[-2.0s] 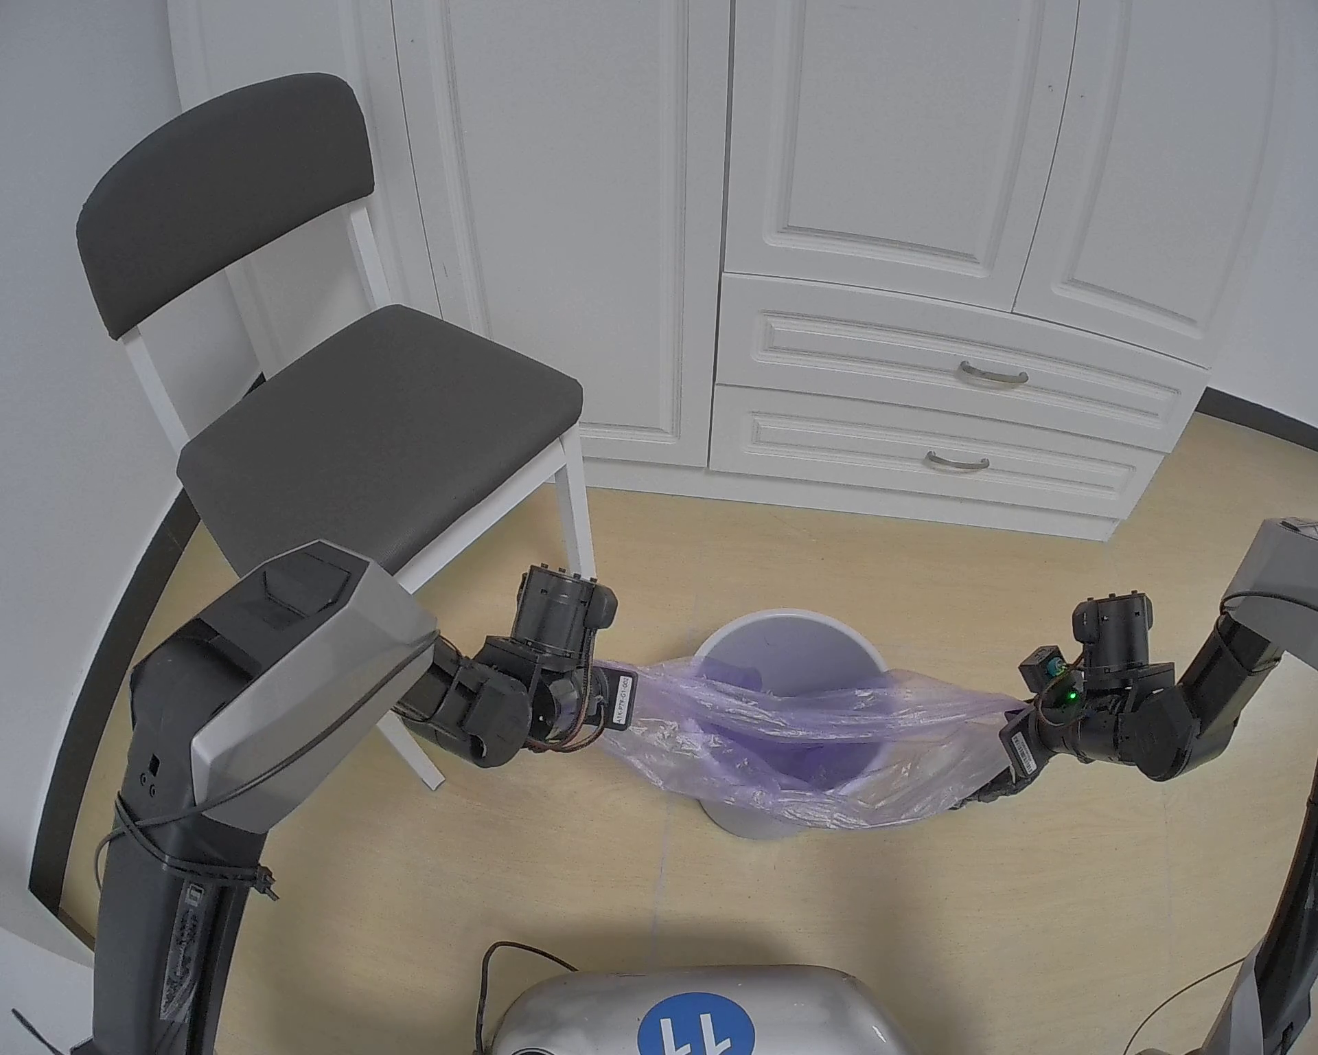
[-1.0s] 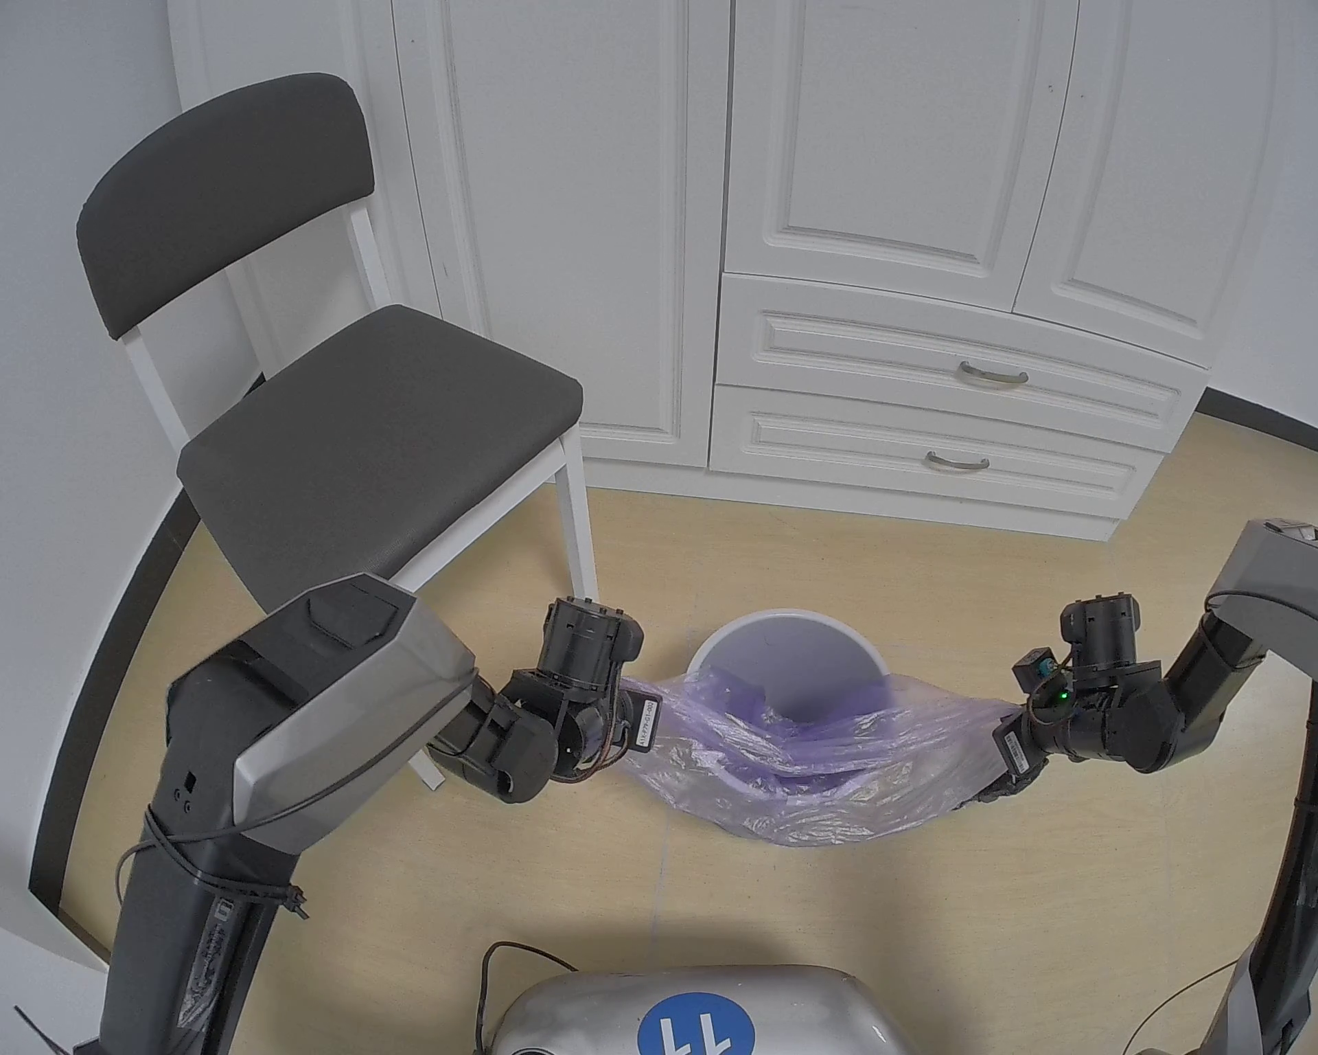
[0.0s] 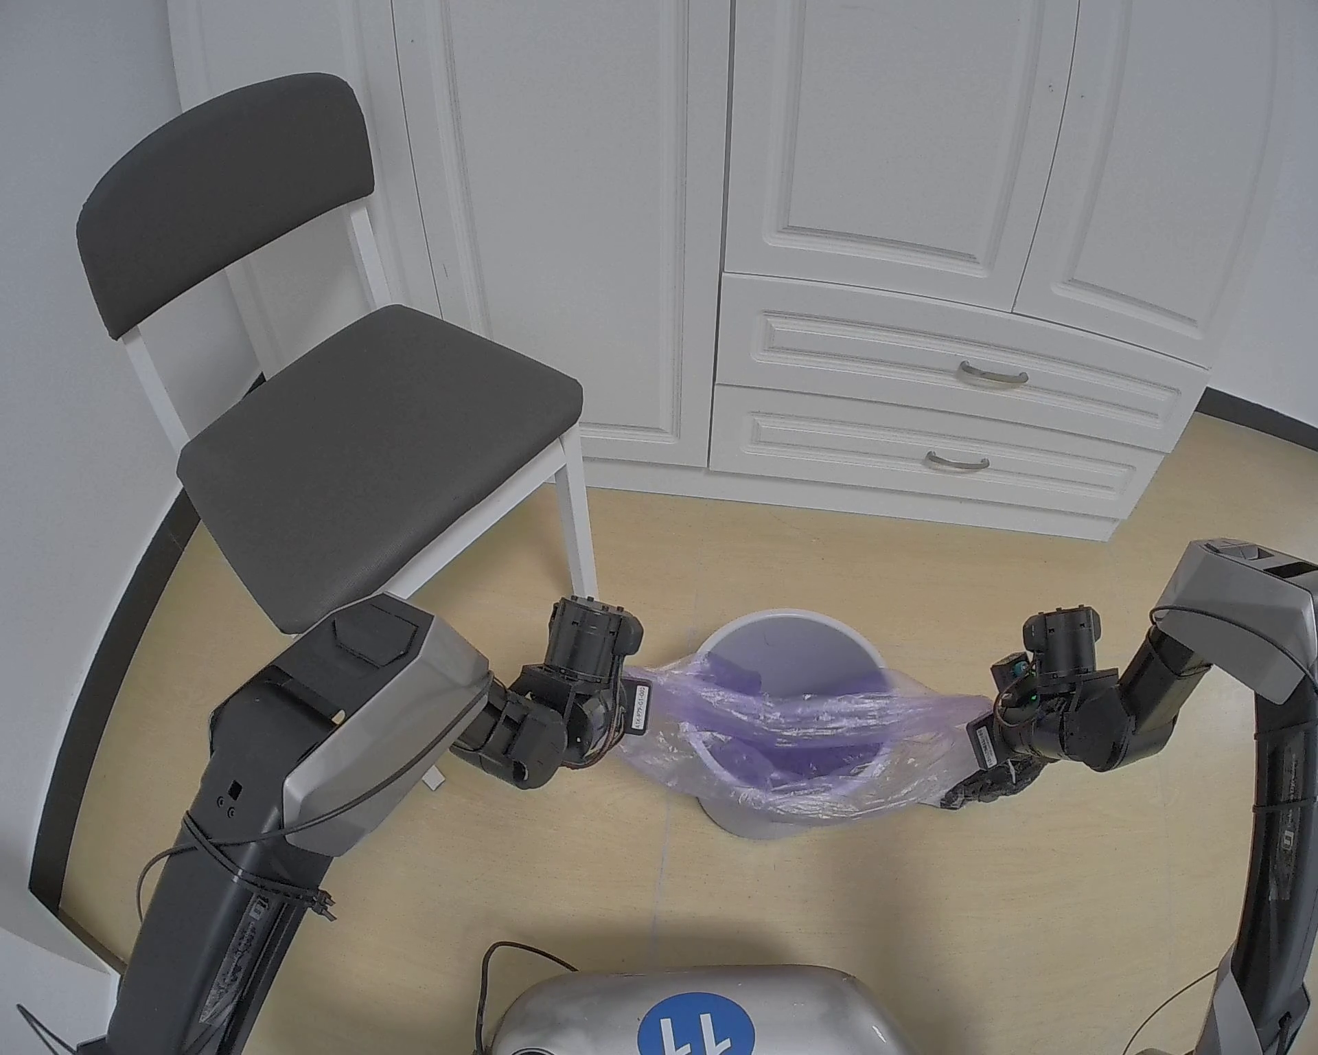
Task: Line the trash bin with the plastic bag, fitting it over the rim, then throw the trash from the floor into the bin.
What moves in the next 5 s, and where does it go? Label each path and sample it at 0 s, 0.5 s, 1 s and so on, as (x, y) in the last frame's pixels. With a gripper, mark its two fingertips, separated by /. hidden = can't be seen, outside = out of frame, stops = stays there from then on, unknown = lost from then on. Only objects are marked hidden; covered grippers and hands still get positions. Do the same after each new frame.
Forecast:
robot's left gripper: (604, 681)/(609, 682) (603, 678)/(607, 678) (613, 671)/(618, 672) (621, 651)/(626, 652) (591, 647)/(668, 648) (582, 645)/(671, 645) (577, 643)/(666, 643) stops
robot's right gripper: (987, 721)/(990, 719) (985, 727)/(996, 721) (956, 729)/(1020, 691) (932, 703)/(994, 658) (831, 736)/(911, 672) (753, 759)/(840, 700) (742, 763)/(827, 710) (810, 724)/(891, 674) (801, 739)/(883, 685) (759, 758)/(841, 705) (803, 738)/(884, 690)

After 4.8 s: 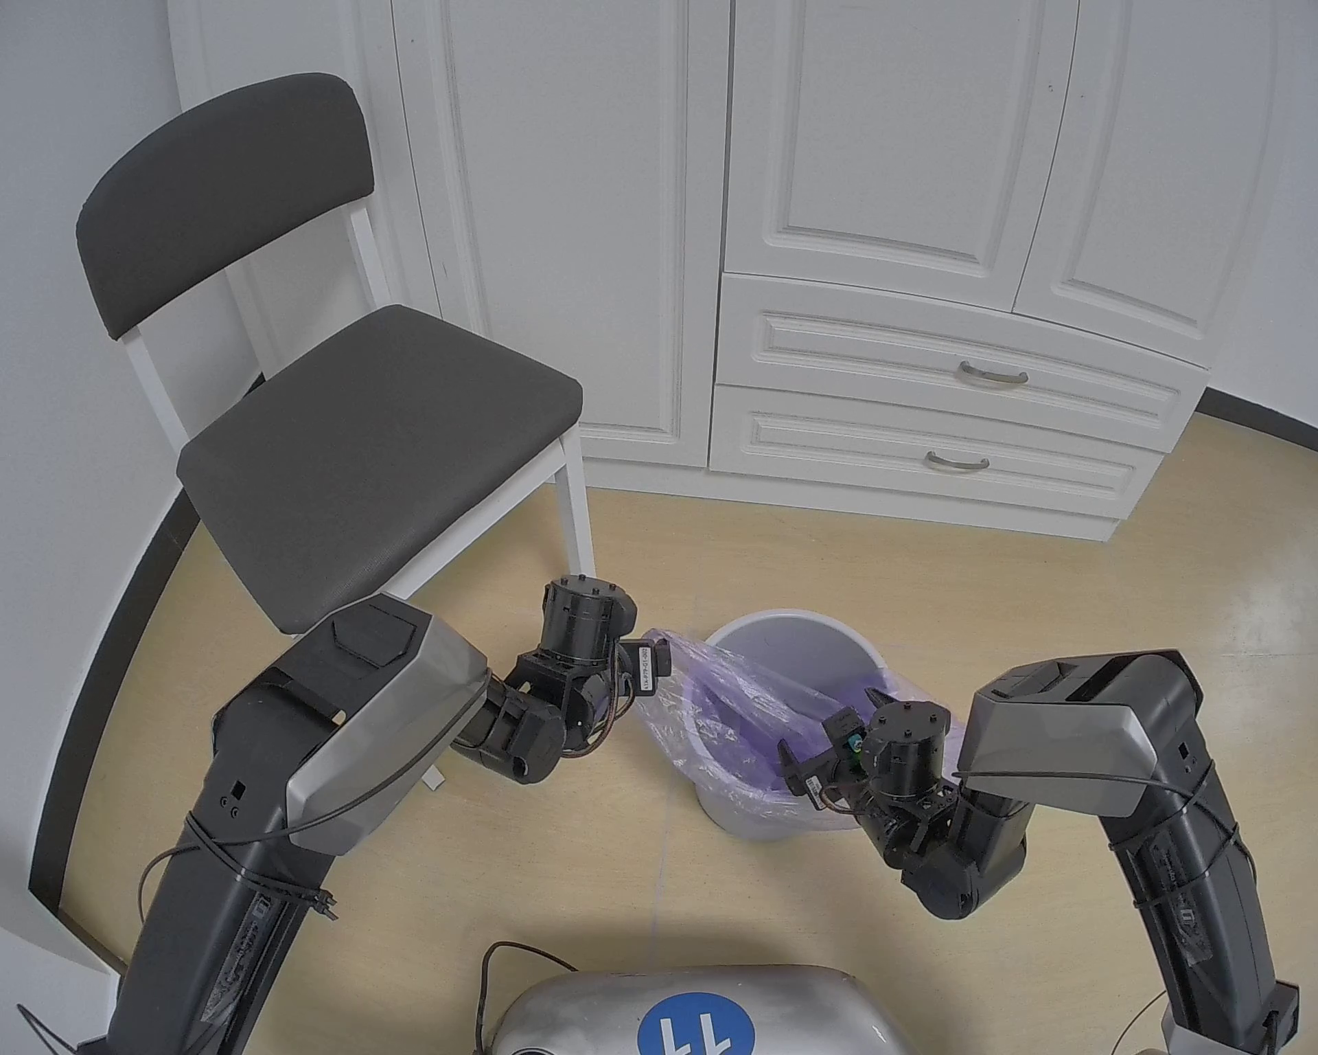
purple plastic bag: (793, 738) (790, 736) (785, 732) (795, 705) stops
robot's left gripper: (572, 642)/(660, 641) (572, 641)/(660, 641) (573, 642)/(661, 641) (590, 657)/(678, 661) (602, 655)/(692, 663) (622, 651)/(715, 670) (632, 648)/(727, 673) (645, 680)/(745, 723) (652, 665)/(754, 699) (662, 602)/(761, 618) (646, 638)/(738, 653)
robot's right gripper: (786, 743)/(866, 694) (797, 747)/(876, 697) (843, 679)/(847, 677) (834, 584)/(838, 582) (822, 558)/(826, 557) (799, 557)/(866, 545) (801, 593)/(882, 576) (823, 620)/(907, 602) (842, 612)/(927, 594) (847, 626)/(928, 608) (838, 633)/(916, 621)

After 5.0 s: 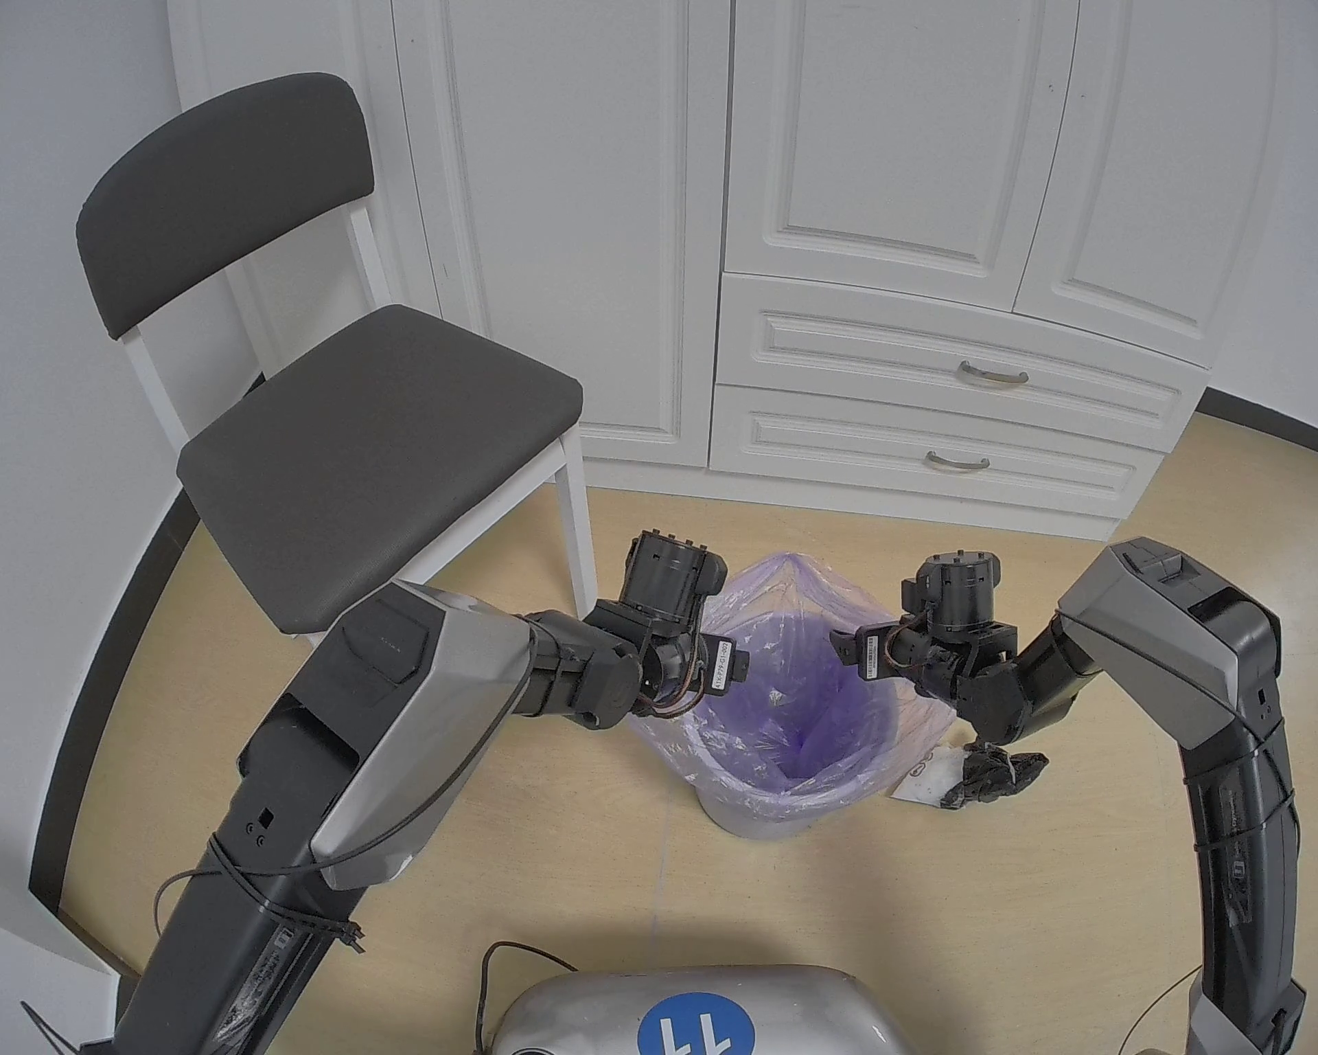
purple plastic bag: (793, 694) (798, 717) (801, 738) (801, 740) (799, 734) (796, 738) (795, 747) (796, 750) (797, 748) (795, 752) (792, 761)
white round trash bin: (787, 721) (792, 742) (793, 762) stops
robot's left gripper: (646, 638)/(738, 653) (652, 630)/(744, 645) (660, 654)/(752, 672) (646, 646)/(736, 661) (610, 632)/(698, 640) (594, 626)/(679, 632) (595, 671)/(677, 680) (598, 662)/(682, 672) (583, 678)/(670, 692) (571, 687)/(655, 706) (572, 694)/(653, 712)
robot's right gripper: (838, 633)/(916, 621) (842, 635)/(919, 624) (842, 654)/(920, 639) (848, 657)/(925, 638) (857, 632)/(933, 620) (857, 616)/(931, 613) (867, 639)/(939, 636) (869, 630)/(942, 629) (901, 641)/(974, 630) (918, 704)/(986, 684) (913, 725)/(980, 706)

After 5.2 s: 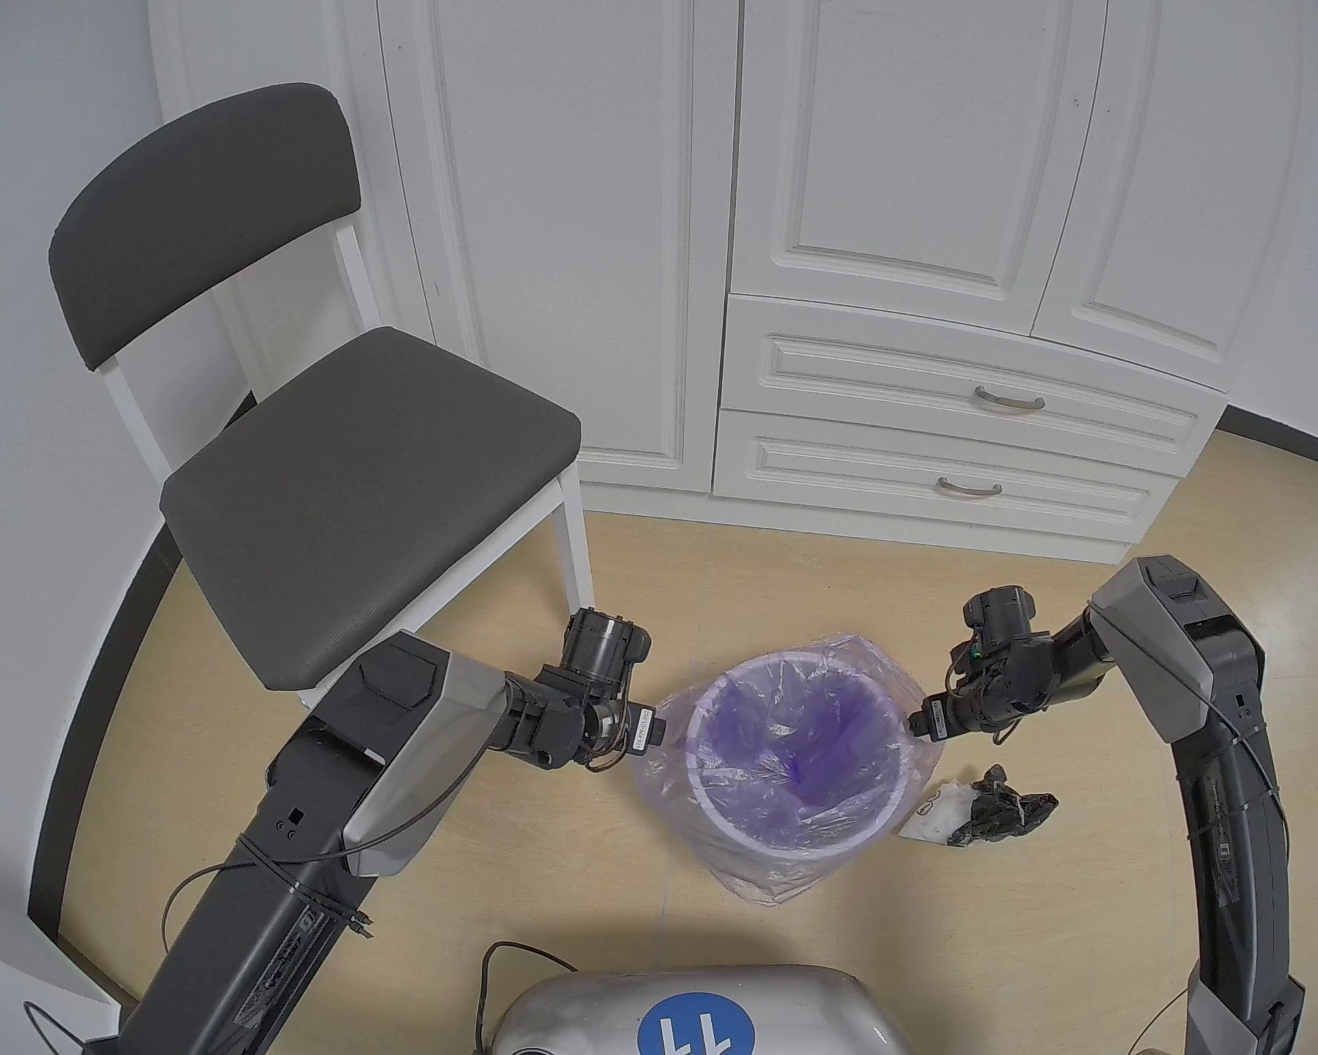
purple plastic bag: (791, 764) (785, 770) (788, 771) (785, 746) (784, 736) stops
white round trash bin: (793, 762) (793, 762) (793, 762) (789, 739) (788, 730) stops
robot's left gripper: (572, 703)/(653, 722) (564, 713)/(643, 734) (569, 711)/(653, 730) (573, 664)/(663, 681) (575, 671)/(665, 689) (560, 661)/(652, 676) (553, 661)/(645, 674) (559, 677)/(651, 695) (586, 674)/(673, 695) (582, 708)/(657, 735) (567, 702)/(641, 726)
robot's right gripper: (908, 729)/(975, 711) (900, 747)/(965, 728) (907, 724)/(972, 708) (924, 687)/(990, 667) (937, 721)/(997, 683) (910, 722)/(969, 690) (881, 729)/(939, 704) (901, 738)/(962, 721) (928, 700)/(992, 682) (911, 661)/(979, 639) (883, 688)/(952, 659)

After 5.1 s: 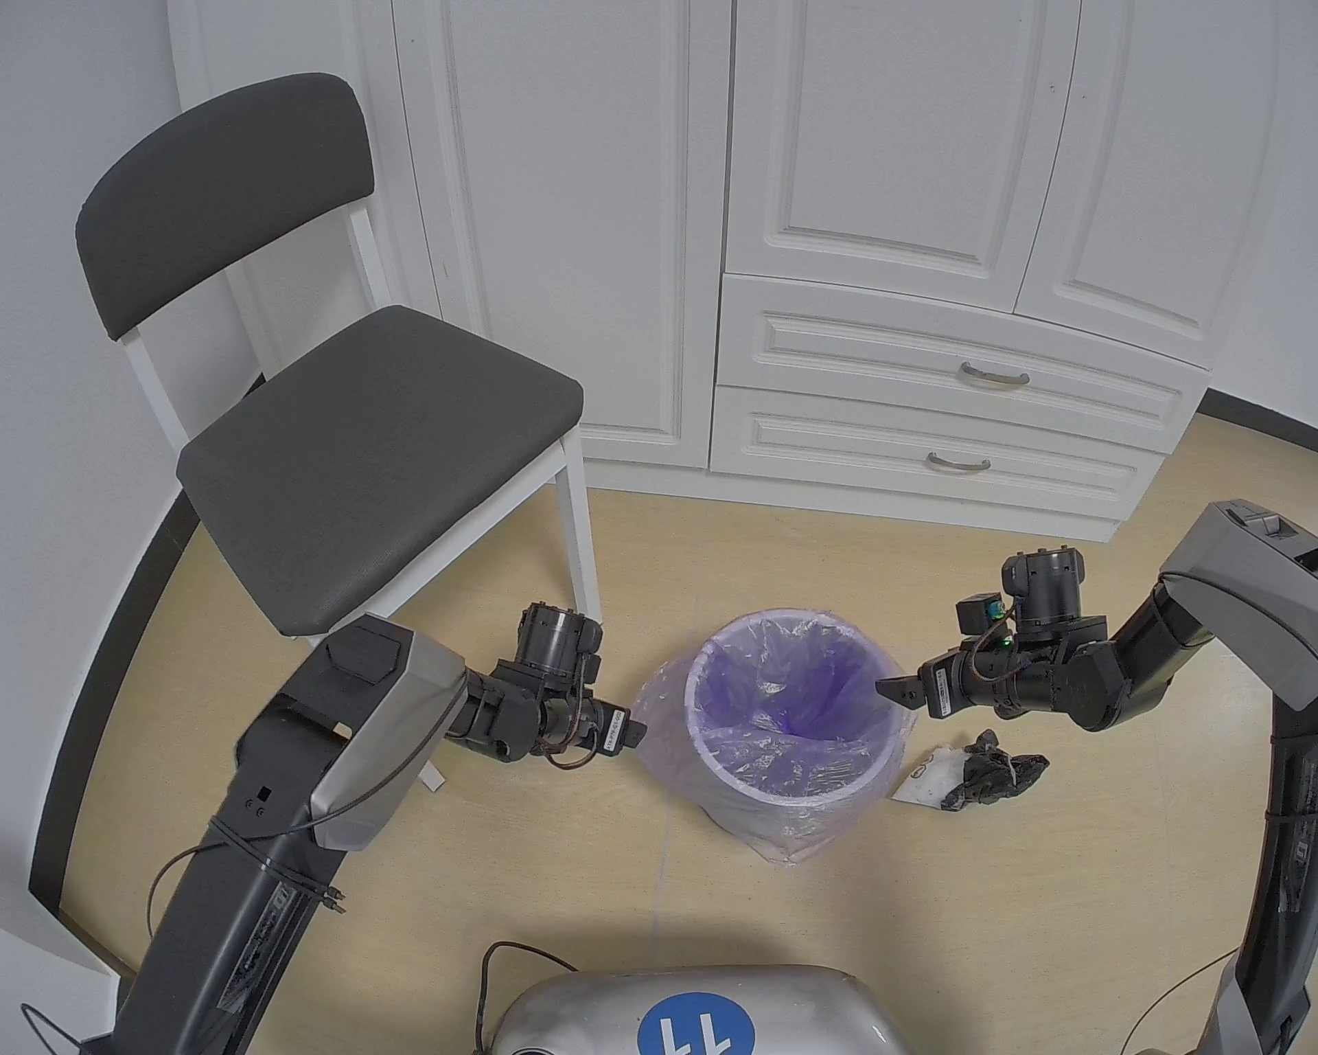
purple plastic bag: (778, 729) (776, 715) (770, 680) (767, 661) (767, 661) (765, 661) (766, 660) (764, 659) (757, 663) (750, 668) (745, 681)
white round trash bin: (787, 721) (786, 708) (782, 677) (778, 659) (778, 659) (778, 659) (781, 657) (778, 657) (772, 661) (764, 668) (761, 680)
robot's left gripper: (564, 703)/(640, 727) (563, 685)/(646, 715) (578, 614)/(671, 641) (574, 615)/(669, 635) (554, 605)/(650, 621) (541, 582)/(637, 595) (540, 585)/(636, 598) (555, 578)/(649, 590) (554, 568)/(648, 581) (513, 531)/(609, 544) (510, 517)/(606, 527)
robot's right gripper: (882, 685)/(952, 655) (873, 689)/(943, 656) (840, 714)/(911, 675) (792, 680)/(862, 640) (768, 685)/(829, 639) (729, 701)/(789, 656) (733, 686)/(798, 658) (738, 681)/(803, 655) (748, 676)/(813, 651) stops

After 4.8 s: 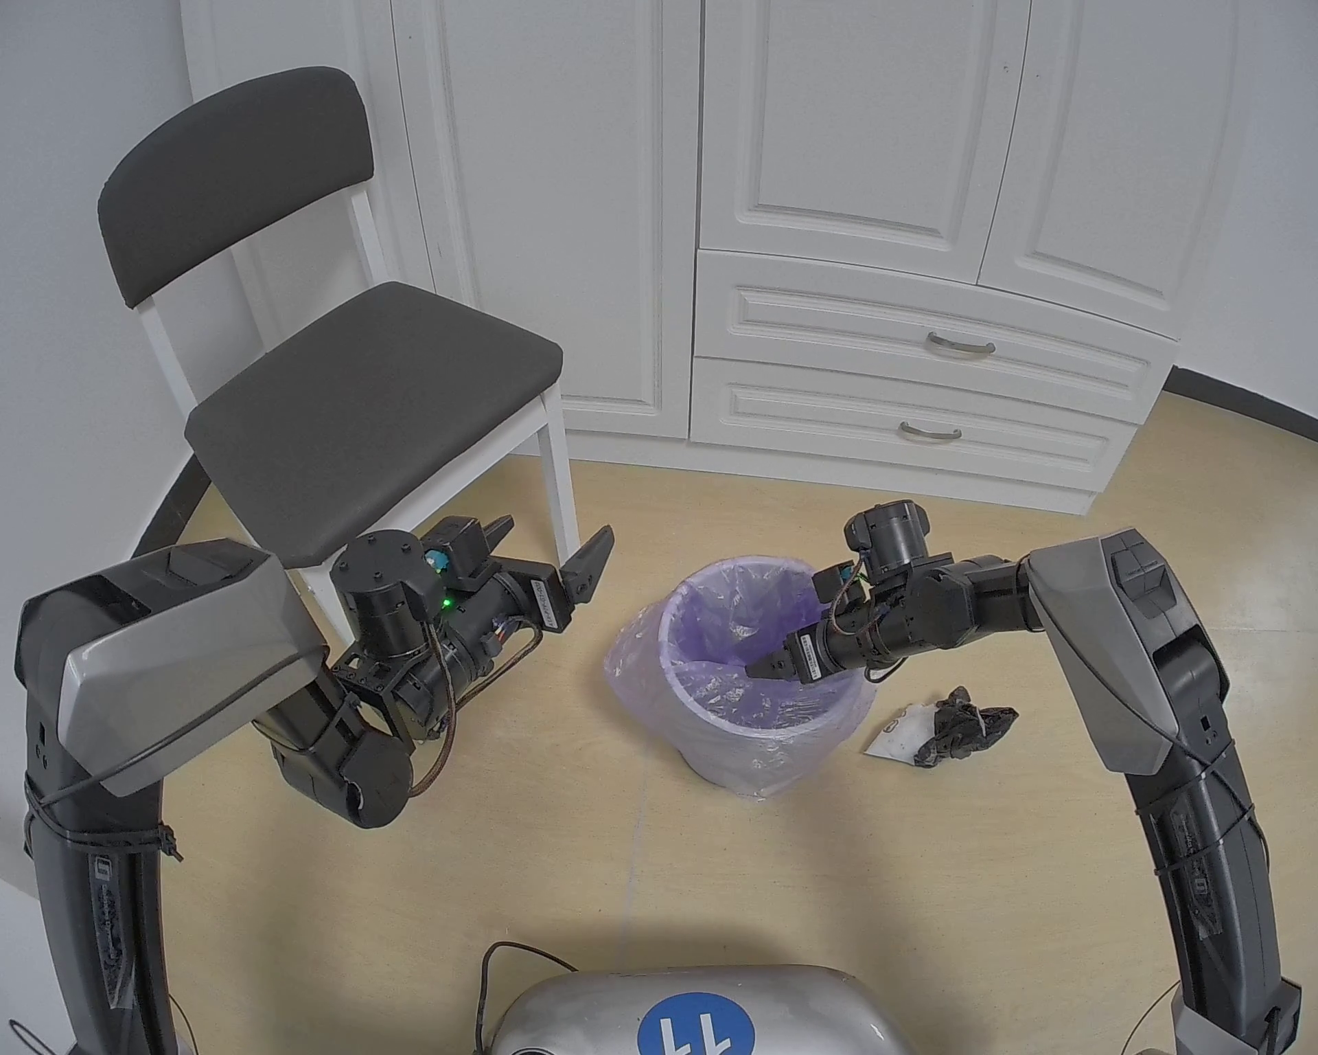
purple plastic bag: (745, 672) (745, 694) (745, 697) (745, 697) (741, 703) (741, 705) (741, 694) (760, 690) stops
white round trash bin: (760, 672) (762, 692) (762, 692) (762, 692) (762, 692) (762, 692) (762, 692) (776, 686) stops
robot's left gripper: (509, 521)/(604, 531) (514, 520)/(610, 530) (525, 528)/(621, 540) (527, 534)/(622, 546) (536, 542)/(632, 556) (541, 548)/(636, 563) (542, 550)/(637, 565) (544, 552)/(640, 567) (546, 546)/(642, 562) stops
robot's right gripper: (751, 670)/(816, 644) (753, 710)/(815, 676) (731, 723)/(793, 687) (764, 711)/(768, 709) (745, 759)/(748, 757) (735, 791)/(738, 788) (735, 782)/(738, 780) (725, 831)/(786, 776) (774, 782)/(843, 720) (795, 666)/(869, 609) (789, 693)/(852, 630)

